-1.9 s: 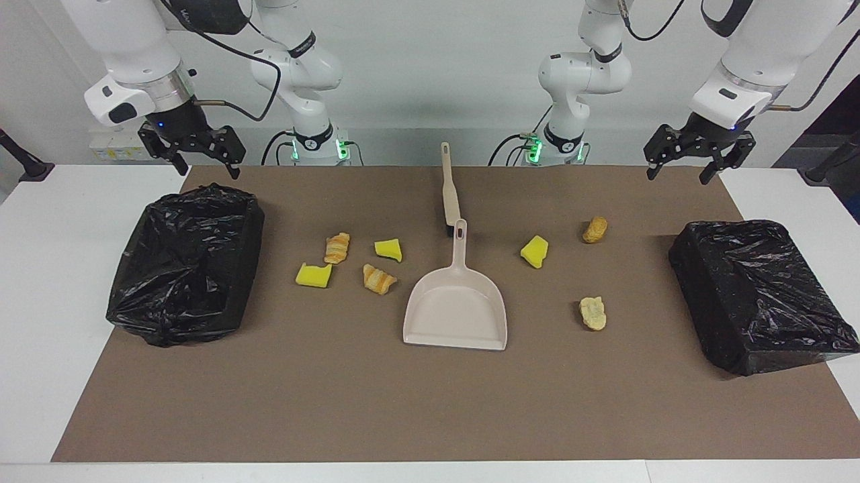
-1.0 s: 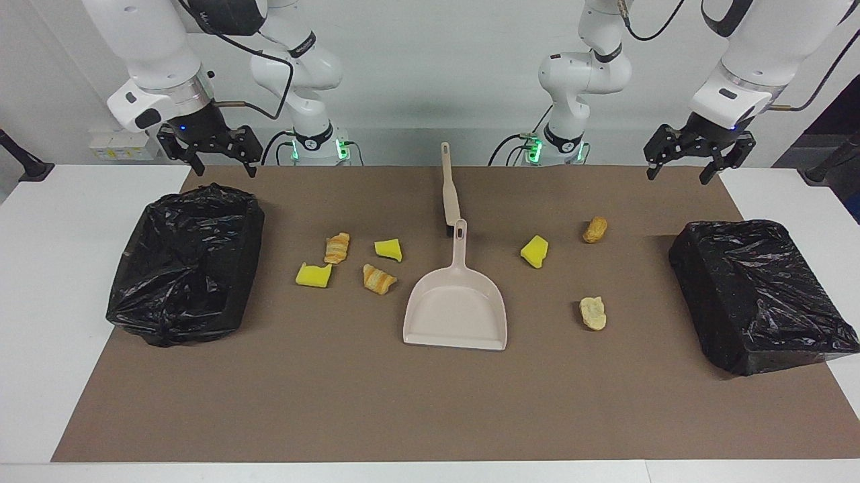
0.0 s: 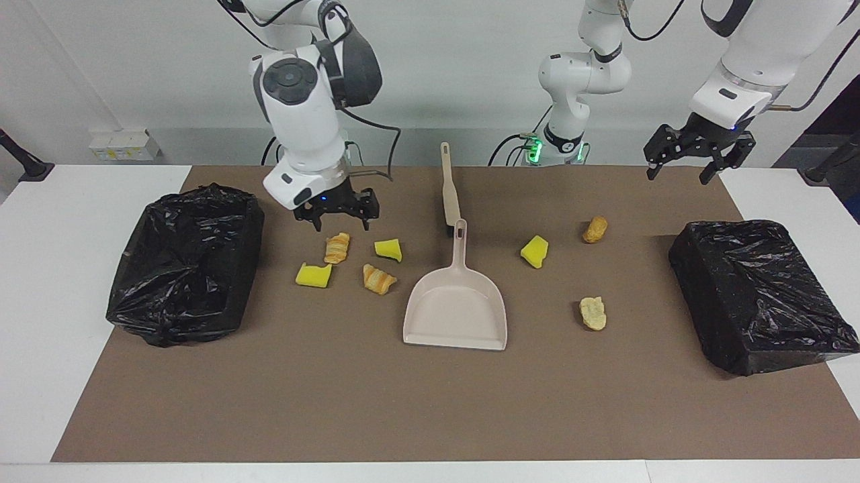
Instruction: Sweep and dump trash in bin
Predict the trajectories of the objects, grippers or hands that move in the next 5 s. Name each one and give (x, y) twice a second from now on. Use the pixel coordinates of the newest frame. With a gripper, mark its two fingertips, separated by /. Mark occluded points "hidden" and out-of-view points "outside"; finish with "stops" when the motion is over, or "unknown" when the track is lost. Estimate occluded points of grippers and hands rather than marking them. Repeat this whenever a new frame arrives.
beige dustpan: (456, 301) (456, 301) (456, 301) (456, 301) (457, 298) (458, 307) (416, 311) (368, 281) (365, 264) (374, 254) (381, 248)
robot's left gripper: (654, 176)/(703, 180) (654, 176)/(703, 180) (654, 176)/(703, 180) (659, 176)/(707, 180) (660, 177)/(709, 180) (658, 177)/(707, 180) (610, 173)/(658, 181) (500, 161)/(539, 168) (441, 162)/(474, 166) (438, 169)/(465, 171) (445, 171)/(459, 173)
robot's right gripper: (345, 233)/(388, 234) (421, 235)/(460, 241) (445, 247)/(482, 252) (444, 250)/(471, 253) (450, 248)/(462, 248) (412, 259)/(424, 255) (338, 271)/(347, 262) (308, 270)/(312, 259) (313, 257)/(314, 247) (321, 254)/(321, 243) (330, 247)/(329, 237)

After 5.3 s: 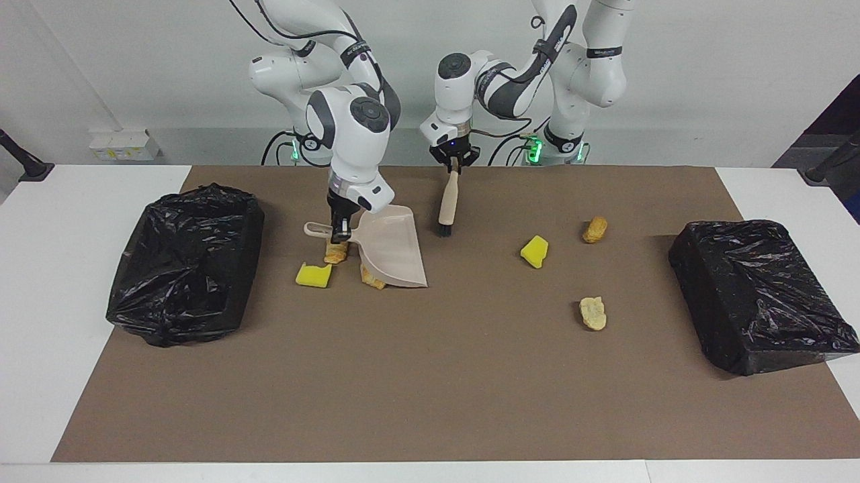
beige dustpan: (384, 244) (404, 243) (439, 248) (447, 251) stops
beige hand brush: (449, 195) (503, 210) (583, 200) (604, 196) (589, 214) (550, 230) (515, 232) (518, 234) (561, 255) (584, 274) (516, 256)
yellow sponge piece: (535, 251) (535, 251) (535, 251) (535, 251) (535, 251) (515, 252) (468, 251) (435, 248) stops
brown bread roll: (595, 229) (595, 229) (595, 229) (594, 231) (580, 239) (537, 255) (491, 257) (461, 253) stops
pale pastry piece: (593, 313) (593, 313) (593, 313) (593, 313) (593, 313) (593, 313) (593, 313) (593, 313) (593, 313) (566, 305) (505, 282)
robot's left gripper: (449, 172)/(457, 173) (495, 182)/(505, 182) (562, 170)/(572, 167) (581, 170)/(588, 165) (562, 194)/(570, 190) (518, 207)/(528, 207) (473, 187)/(482, 189) (535, 213)/(545, 213) (607, 247)/(618, 249) (586, 254)/(596, 256) (510, 218)/(519, 221)
robot's right gripper: (335, 243)/(334, 233) (356, 238)/(356, 228) (391, 239)/(392, 229) (399, 242)/(400, 233) (404, 244)/(405, 234) (406, 245)/(408, 236) (397, 249)/(399, 239) stops

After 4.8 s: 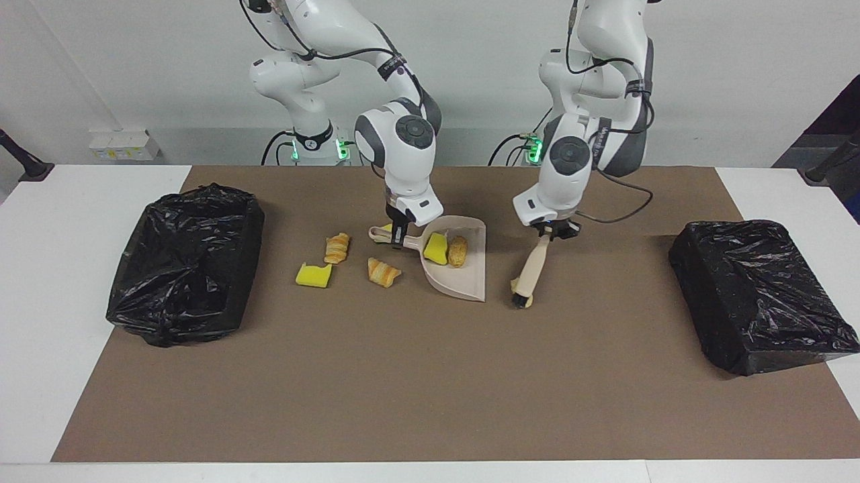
beige dustpan: (447, 255) (444, 254) (438, 255) (375, 255) (287, 254) (203, 250) (163, 247) (137, 236) (126, 211) (195, 232) (310, 276)
beige hand brush: (532, 266) (507, 242) (512, 224) (498, 208) (465, 193) (451, 186) stops
yellow sponge piece: (435, 248) (433, 249) (428, 250) (365, 250) (277, 248) (193, 242) (155, 241) (146, 240) (187, 260) hidden (187, 260)
brown bread roll: (457, 251) (454, 249) (447, 246) (386, 244) (302, 241) (221, 238) (185, 240) (178, 241) (208, 240) hidden (208, 240)
pale pastry piece: (521, 291) (485, 271) (466, 262) (404, 262) (317, 262) (233, 262) (196, 265) (197, 273) (206, 275) stops
robot's left gripper: (538, 234)/(547, 237) (485, 198)/(494, 200) (511, 192)/(520, 194) (486, 177)/(495, 176) (443, 160)/(452, 160) (439, 165)/(448, 164) (438, 175)/(469, 172) (503, 205)/(541, 206) (586, 175)/(632, 182) (622, 176)/(672, 183) (638, 175)/(689, 183)
robot's right gripper: (397, 249)/(399, 239) (391, 250)/(393, 240) (387, 254)/(387, 244) (343, 256)/(345, 245) (240, 253)/(244, 241) (123, 243)/(129, 231) (64, 233)/(71, 221) (56, 217)/(60, 204) (25, 183)/(30, 169) (112, 207)/(118, 195) (249, 236)/(260, 227)

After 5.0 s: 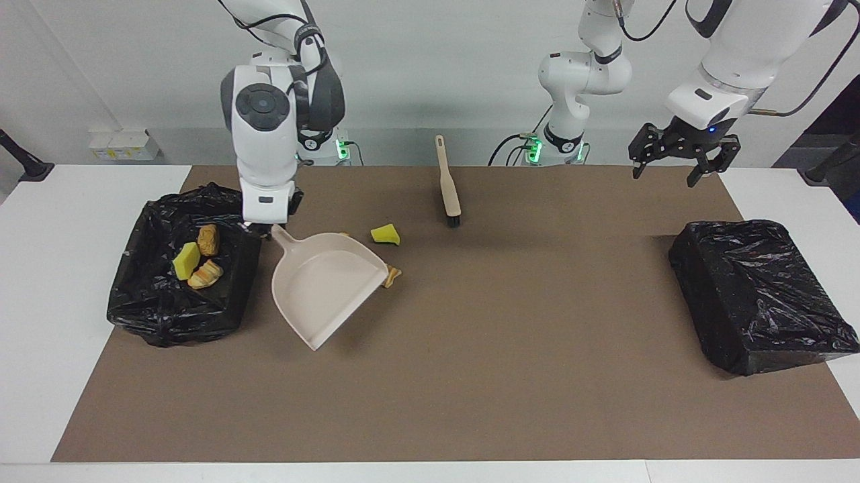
beige dustpan: (321, 280) (375, 291) (422, 300) (449, 318) (454, 322) stops
beige hand brush: (447, 185) (447, 185) (447, 185) hidden hidden (447, 185) (447, 185) (447, 185) (446, 185) (441, 185) (413, 187)
robot's left gripper: (639, 175)/(690, 182) (649, 176)/(699, 182) (648, 176)/(699, 182) (648, 176)/(699, 182) (648, 176)/(699, 182) (648, 176)/(699, 182) (620, 195)/(671, 203) (507, 252)/(549, 262) (435, 263)/(472, 268) (442, 273)/(461, 275) (468, 272)/(482, 275)
robot's right gripper: (262, 237)/(273, 229) (365, 238)/(378, 235) (431, 256)/(443, 256) (444, 267)/(456, 267) (442, 267)/(463, 267) (431, 234)/(469, 233) (435, 188)/(469, 187) (429, 160)/(457, 158) (432, 160)/(453, 159) (437, 163)/(445, 163) (399, 157)/(408, 157)

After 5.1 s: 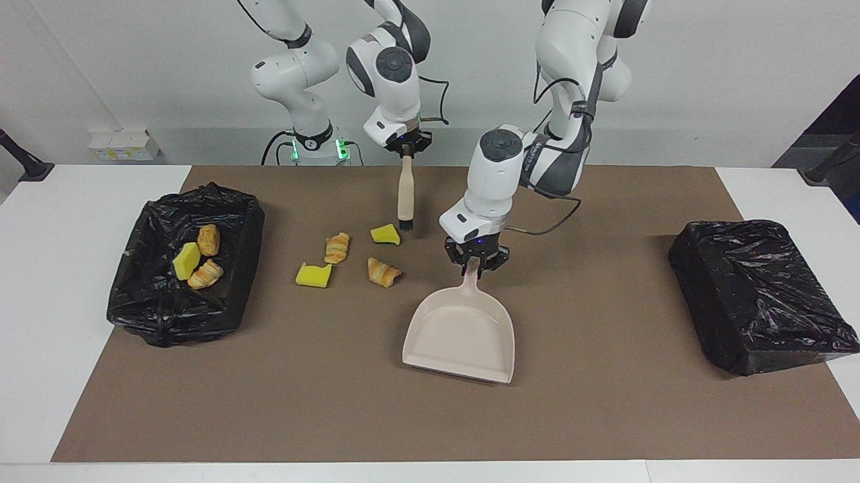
beige dustpan: (461, 327) (471, 287) (471, 260) (468, 250) (463, 255) (464, 256) (467, 256) (524, 238) (563, 225) (577, 219) (563, 219)
beige hand brush: (406, 188) (320, 224) (292, 240) (323, 241) (378, 241) (407, 240) (427, 238) (428, 227) (436, 221) (452, 220) (458, 222)
yellow sponge piece: (313, 275) (313, 275) (315, 275) (338, 273) (393, 271) (431, 271) (465, 271) (533, 254) (574, 242) (588, 234) (572, 234)
yellow sponge piece: (386, 235) (386, 235) (386, 235) (391, 234) (406, 234) (426, 234) (447, 235) (503, 219) (530, 212) (526, 215) (507, 220)
striped croissant: (337, 247) (337, 247) (337, 247) (353, 246) (395, 245) (430, 243) (462, 240) (519, 220) (555, 208) (567, 204) (551, 206)
striped croissant: (383, 272) (383, 272) (383, 272) (391, 271) (413, 267) (440, 262) (469, 257) (531, 238) (569, 225) (583, 219) (567, 220)
robot's left gripper: (481, 266)/(494, 270) (503, 245)/(513, 252) (511, 229)/(516, 239) (510, 231)/(512, 241) (504, 236)/(508, 246) (505, 236)/(508, 246) (509, 237)/(513, 248) (557, 213)/(562, 225) (639, 193)/(647, 203) (639, 184)/(646, 193) (610, 192)/(616, 201)
robot's right gripper: (385, 161)/(394, 160) (310, 196)/(319, 196) (288, 205)/(298, 205) (316, 212)/(325, 212) (367, 211)/(376, 211) (425, 214)/(434, 212) (423, 205)/(432, 203) (401, 194)/(411, 191) (436, 185)/(445, 183) (444, 191)/(452, 188) (440, 193)/(449, 191)

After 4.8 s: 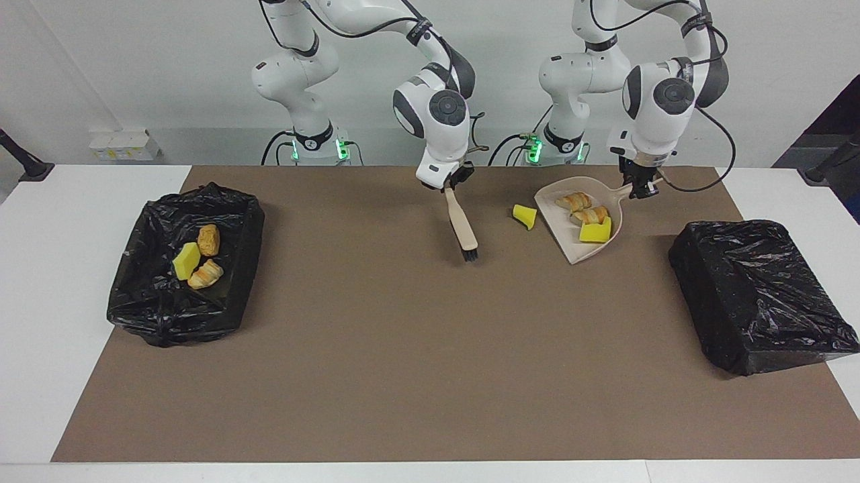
beige dustpan: (585, 216) (540, 222) (522, 224) (519, 224) (516, 225) (514, 229) (529, 236) (533, 239) (520, 234) (508, 227) (503, 229)
beige hand brush: (460, 220) (457, 223) (467, 212) (478, 204) (497, 183) (500, 182) (484, 203) (468, 212) (451, 217) (424, 229) (404, 224)
yellow sponge piece: (595, 231) (548, 238) (527, 240) (524, 240) (522, 240) (520, 246) (534, 254) (540, 257) (525, 252) (507, 245) (503, 247)
yellow sponge piece: (524, 216) (488, 224) (488, 219) (494, 213) (494, 213) (493, 217) (497, 224) (486, 226) (469, 225) (443, 233) (418, 236)
striped croissant: (574, 203) (528, 210) (511, 212) (509, 212) (512, 214) (510, 228) (514, 227) (522, 224) (517, 218) (505, 212) (500, 215)
striped croissant: (590, 216) (544, 224) (525, 227) (523, 227) (521, 227) (520, 233) (531, 239) (536, 241) (525, 237) (509, 232) (505, 233)
robot's left gripper: (627, 188)/(634, 197) (580, 198)/(586, 206) (560, 204)/(565, 213) (560, 204)/(564, 213) (558, 207)/(562, 216) (555, 212)/(560, 221) (570, 216)/(576, 226) (576, 218)/(582, 228) (564, 217)/(568, 227) (549, 214)/(552, 224) (545, 213)/(548, 223)
robot's right gripper: (443, 191)/(451, 189) (437, 196)/(446, 194) (447, 186)/(456, 184) (473, 169)/(482, 166) (488, 149)/(497, 145) (489, 157)/(497, 154) (476, 176)/(484, 174) (455, 180)/(464, 178) (439, 187)/(447, 185) (407, 197)/(415, 195) (384, 194)/(393, 192)

